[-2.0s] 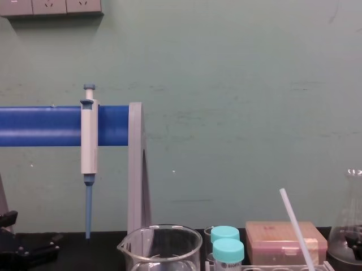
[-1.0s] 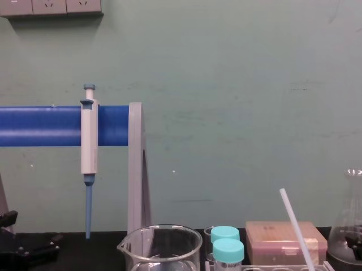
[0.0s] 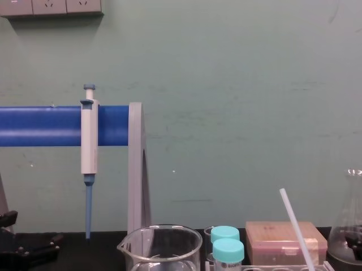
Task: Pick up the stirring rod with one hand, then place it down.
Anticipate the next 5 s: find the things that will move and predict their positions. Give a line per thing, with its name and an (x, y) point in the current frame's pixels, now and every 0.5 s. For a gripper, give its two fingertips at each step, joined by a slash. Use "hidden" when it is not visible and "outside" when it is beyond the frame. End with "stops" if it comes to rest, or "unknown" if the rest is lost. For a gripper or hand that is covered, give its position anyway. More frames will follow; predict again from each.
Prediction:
white translucent stirring rod: (311, 266) (311, 266) (311, 266) (311, 266) (311, 266) (311, 266) (310, 267) (309, 264) (304, 249) (303, 222) (306, 195)
right gripper: (355, 252)/(347, 238) (340, 227)/(346, 219) (324, 201)/(345, 200) (289, 219)/(318, 214) (276, 230)/(308, 222) (279, 230)/(302, 224) (285, 228)/(298, 225) (292, 225)/(295, 223) (289, 209)/(292, 207) (292, 182)/(295, 180) (298, 155)/(300, 153)

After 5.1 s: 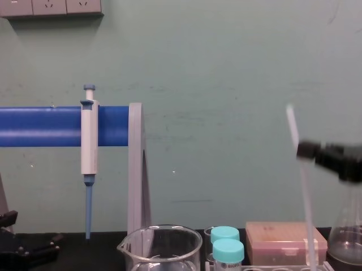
white translucent stirring rod: (306, 190) (310, 127) (313, 106) (312, 105) (313, 108) (314, 111) (313, 111) (313, 111) (314, 112) (312, 114) (316, 131)
right gripper: (299, 150)/(301, 148) (306, 88)/(308, 86) (310, 68)/(313, 66) (310, 67)/(312, 65) (310, 70)/(313, 67) (311, 73)/(314, 70) (310, 73)/(312, 71) (310, 73)/(313, 71) (311, 74)/(314, 72) (310, 75)/(313, 73) (315, 92)/(318, 90)

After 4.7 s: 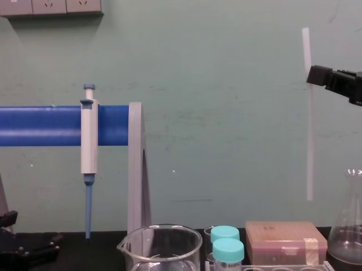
white translucent stirring rod: (311, 114) (319, 142) (325, 191) (320, 213) (321, 235) (322, 253) (321, 254) (321, 255) (322, 257) (306, 260) (300, 261)
right gripper: (309, 75)/(312, 73) (319, 103)/(322, 101) (321, 151)/(324, 148) (316, 174)/(319, 171) (316, 197)/(319, 194) (316, 216)/(319, 213) (315, 217)/(318, 214) (314, 218)/(317, 215) (314, 220)/(317, 216) (306, 222)/(318, 213) (301, 222)/(323, 207)

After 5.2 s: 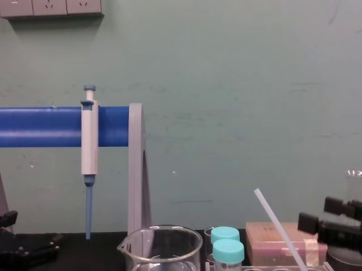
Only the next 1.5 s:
right gripper: (300, 222)/(326, 204) (356, 221)/(361, 207) outside (358, 251)/(361, 235)

